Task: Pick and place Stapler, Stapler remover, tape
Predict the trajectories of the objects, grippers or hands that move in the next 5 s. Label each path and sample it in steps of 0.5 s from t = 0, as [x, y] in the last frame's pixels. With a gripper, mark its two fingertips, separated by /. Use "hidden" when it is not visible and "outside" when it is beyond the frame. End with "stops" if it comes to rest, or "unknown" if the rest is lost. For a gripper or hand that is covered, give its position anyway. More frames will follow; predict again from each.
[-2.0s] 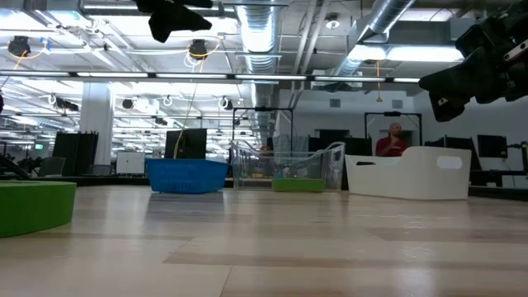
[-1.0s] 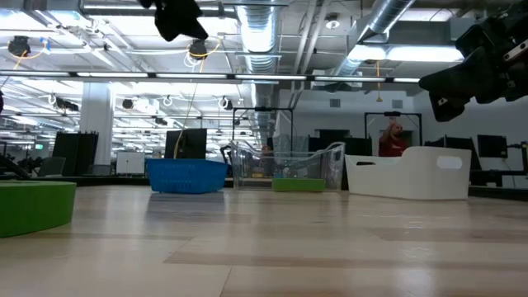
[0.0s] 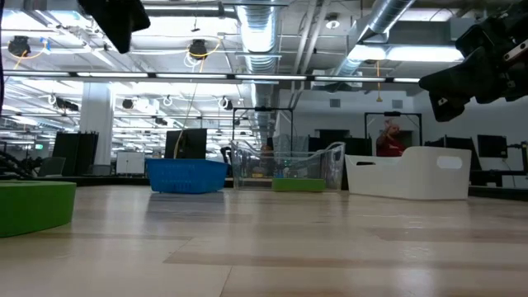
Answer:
robot's left gripper: [124, 52]/[96, 17] [92, 63]/[55, 21] [76, 88]/[32, 51] [67, 108]/[30, 80] [9, 111]/outside outside outside outside outside outside outside

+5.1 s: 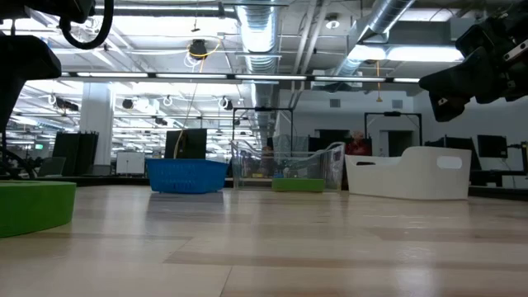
green tape roll: [25, 208] [25, 208] [25, 208] [25, 208] [25, 208] [25, 208] [25, 208] [25, 208] [25, 208] [27, 197] [45, 154]
robot's left gripper: outside outside outside outside outside [3, 161]/outside outside outside outside outside [8, 177]/[2, 172]

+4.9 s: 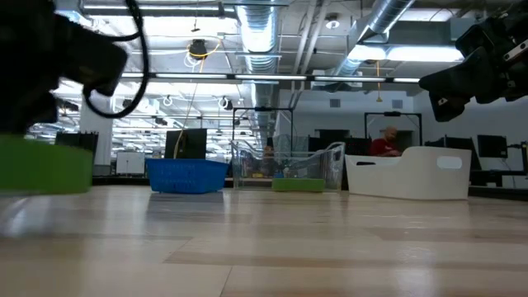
green tape roll: [31, 166] [98, 106] [151, 87] [204, 68] [247, 53] [247, 52] [254, 50] [253, 51] [253, 53] [270, 66] [274, 100]
robot's left gripper: outside [115, 148]/[116, 141] [199, 133]/[203, 126] [237, 105]/[242, 98] [232, 74]/[237, 68] [237, 71]/[240, 66] [247, 60]/[250, 57] [245, 63]/[248, 60] [243, 61]/[246, 58] [261, 72]/[264, 71] [264, 102]/[267, 101]

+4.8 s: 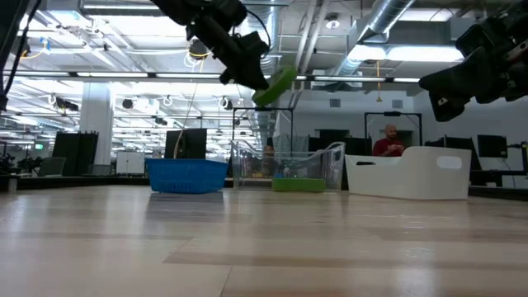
green tape roll: [275, 86] [273, 121] [272, 139] [270, 157] [264, 172] stops
robot's left gripper: [264, 90]/[267, 89] [262, 123]/[265, 122] [262, 141]/[265, 140] [258, 142]/[264, 141] [256, 138]/[266, 137] [257, 107]/[267, 103] [262, 87]/[270, 82] [268, 88]/[271, 84] [238, 74]/[238, 72] [205, 72]/[205, 72] [170, 106]/[170, 106]

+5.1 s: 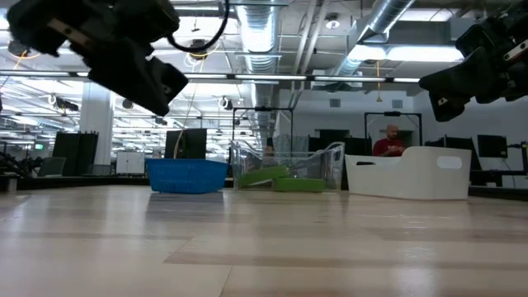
robot's left gripper: [164, 111]/[164, 111] [144, 90]/[144, 90] [117, 104]/[117, 104] [127, 88]/[127, 88] [139, 75]/[139, 75] [131, 79]/[131, 79] [131, 82]/[131, 82] [129, 65]/[129, 65] [129, 62]/[128, 62] stops

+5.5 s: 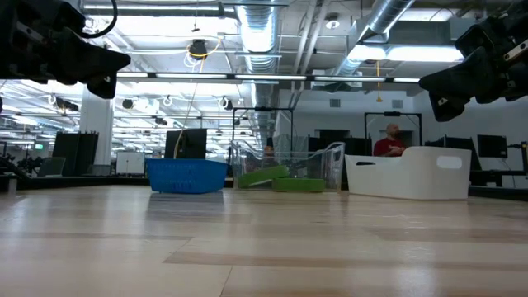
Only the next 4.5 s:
robot's right gripper: [420, 84]/[420, 84] [418, 48]/[418, 48] outside outside outside outside outside outside outside [501, 68]/[499, 70]

